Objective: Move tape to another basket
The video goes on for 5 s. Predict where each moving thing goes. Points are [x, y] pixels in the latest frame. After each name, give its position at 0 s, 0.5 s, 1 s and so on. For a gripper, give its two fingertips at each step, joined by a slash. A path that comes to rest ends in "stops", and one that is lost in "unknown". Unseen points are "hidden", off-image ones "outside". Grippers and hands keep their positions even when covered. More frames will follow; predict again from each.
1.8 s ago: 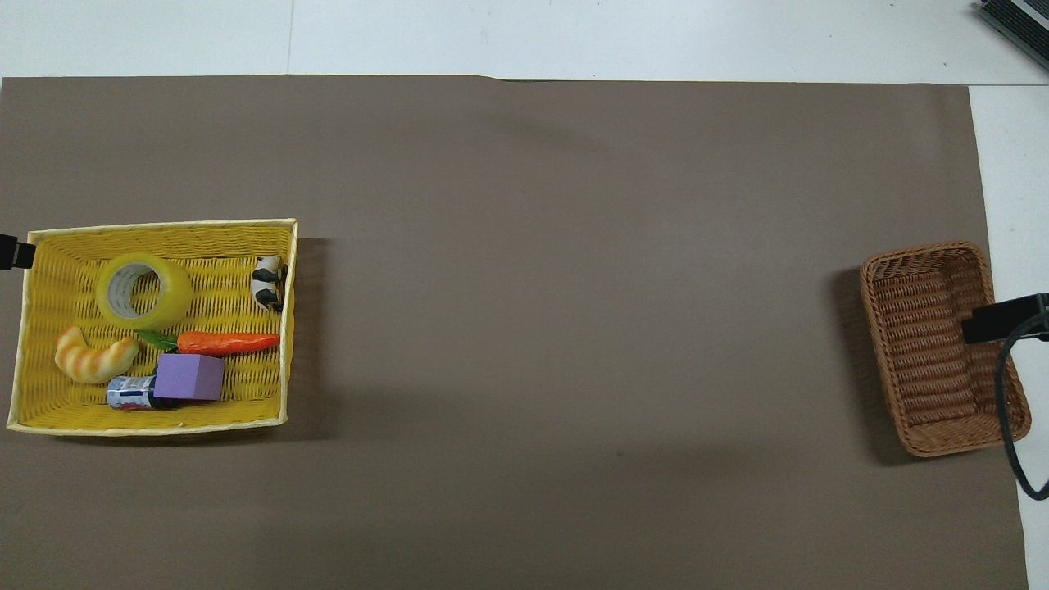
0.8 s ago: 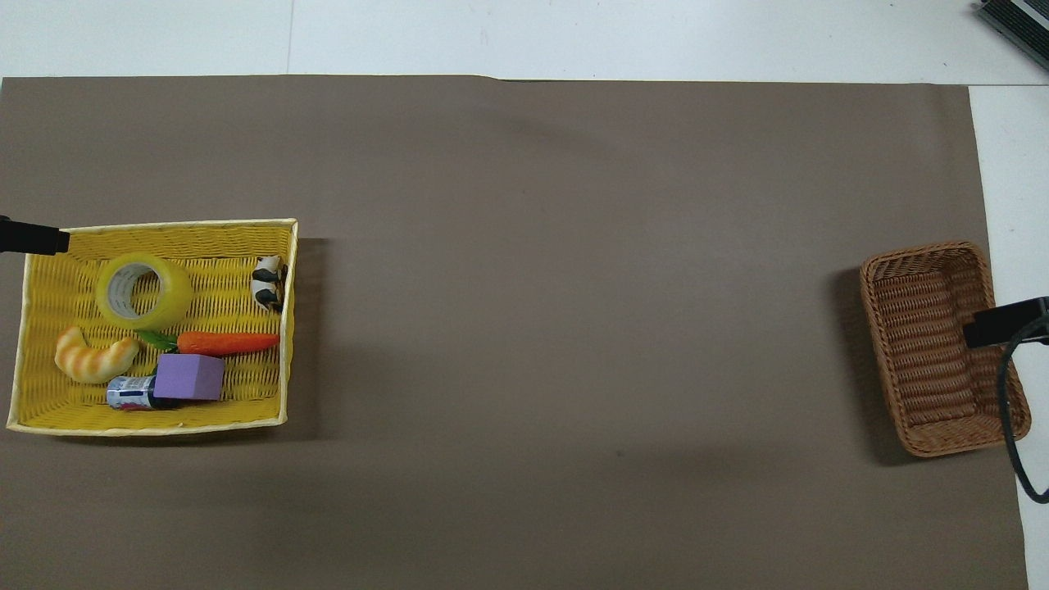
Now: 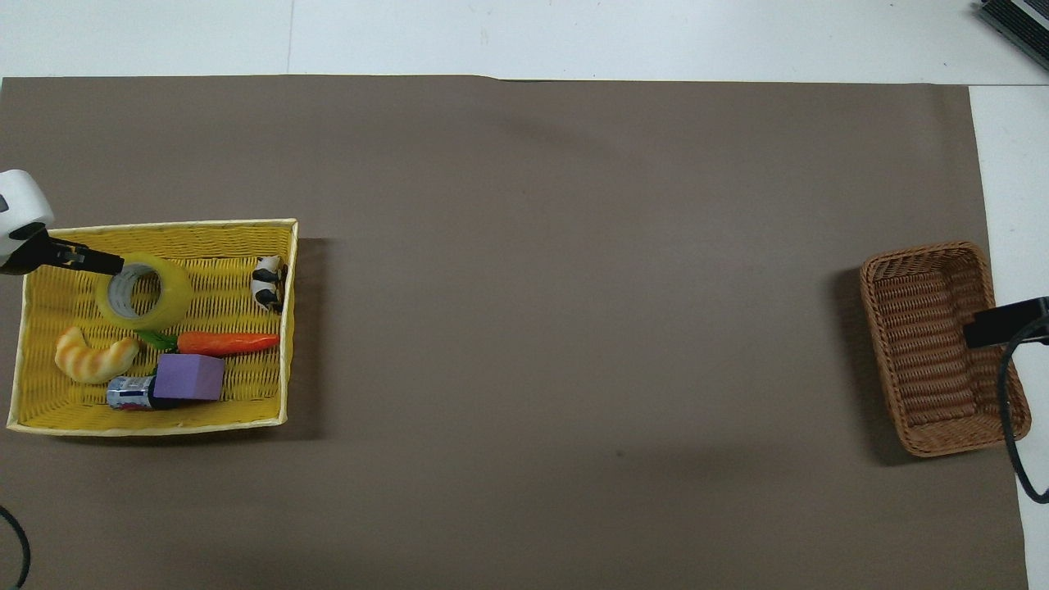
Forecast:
yellow tape roll: [144, 292] [145, 289] [134, 275] [183, 269] [287, 275] [395, 286] [446, 292] [477, 296] [499, 300] [504, 300] [511, 300]
robot's left gripper: [117, 265]/[62, 252] [126, 281]/[94, 275] [103, 263]/[89, 260] [118, 266]/[103, 262] [266, 267]/[252, 265] [377, 282]/[363, 281] [420, 289]/[406, 290] [452, 292]/[438, 292] [471, 299]/[457, 300] [478, 300]/[464, 301] [489, 297]/[450, 301]
robot's right gripper: outside/[975, 335] outside/[975, 335] outside/[975, 335] outside/[967, 340] [937, 321]/[866, 322] [768, 319]/[719, 317] [618, 301]/[571, 293] [547, 309]/[502, 295] [533, 306]/[505, 295] [528, 305]/[509, 297] [513, 299]/[513, 299]

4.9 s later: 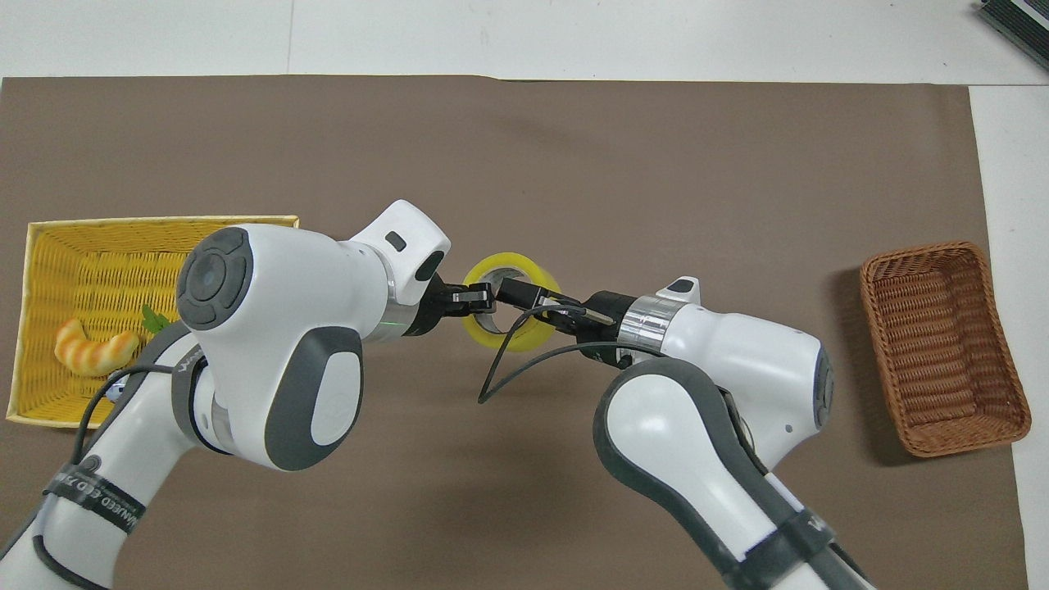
yellow tape roll: [511, 302] [508, 305] [536, 312] [594, 310] [675, 285] [755, 267] [855, 274] [921, 288] [953, 312] [974, 346] [961, 368]
robot's left gripper: [489, 300]/[462, 303] [470, 281]/[409, 291] [360, 266]/[295, 267] [193, 238]/[117, 227] [52, 225]/outside [42, 235]/outside [46, 242]/outside stops
robot's right gripper: [513, 301]/[513, 301] [510, 302]/[510, 302] [518, 331]/[518, 331] [591, 316]/[591, 316] [672, 289]/[672, 289] [750, 272]/[750, 272] [853, 281]/[853, 281] [918, 294]/[918, 294] [1000, 323]/[1000, 323] [989, 349]/[989, 349] [996, 374]/[966, 373]

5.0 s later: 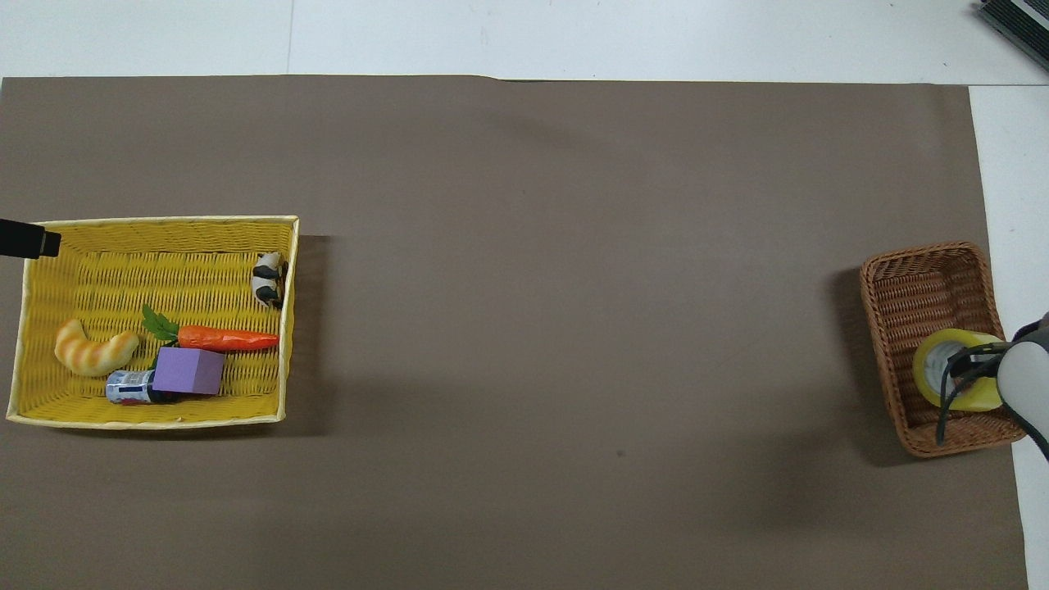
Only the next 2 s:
robot's right gripper: [995, 374]/[965, 373] [1014, 360]/[946, 362] [1021, 307]/[948, 315] [968, 241]/[890, 236] [1004, 259]/[914, 257]

